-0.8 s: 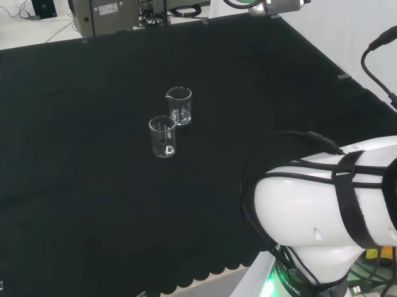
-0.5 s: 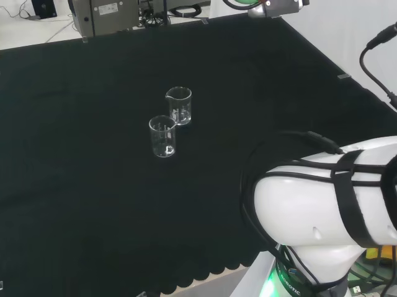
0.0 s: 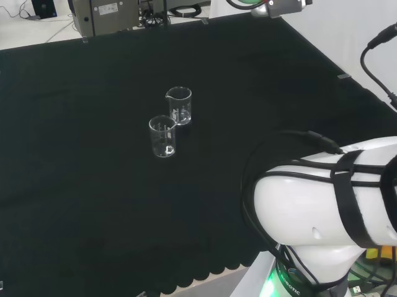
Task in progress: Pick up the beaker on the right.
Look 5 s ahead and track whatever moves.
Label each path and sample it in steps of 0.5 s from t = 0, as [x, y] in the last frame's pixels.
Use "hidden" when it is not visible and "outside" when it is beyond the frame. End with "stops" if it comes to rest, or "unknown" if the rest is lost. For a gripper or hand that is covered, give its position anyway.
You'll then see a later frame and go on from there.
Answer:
robot's hand: outside outside outside [223, 6] [234, 42] [225, 40] [223, 60] [202, 75] [191, 82] [184, 90] [182, 91]

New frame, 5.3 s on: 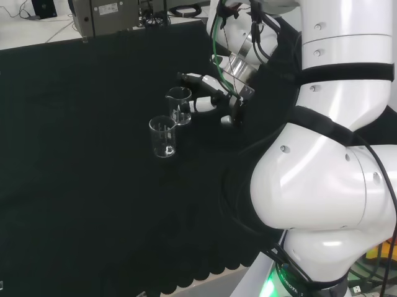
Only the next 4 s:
clear glass beaker: [180, 106] [179, 105] [179, 105] [179, 104] [178, 103] [180, 102] [186, 94] [193, 82] [198, 80]
robot's hand: [181, 94] [179, 95] [176, 97] [175, 97] [174, 96] [174, 97] [179, 85] [185, 75] unknown

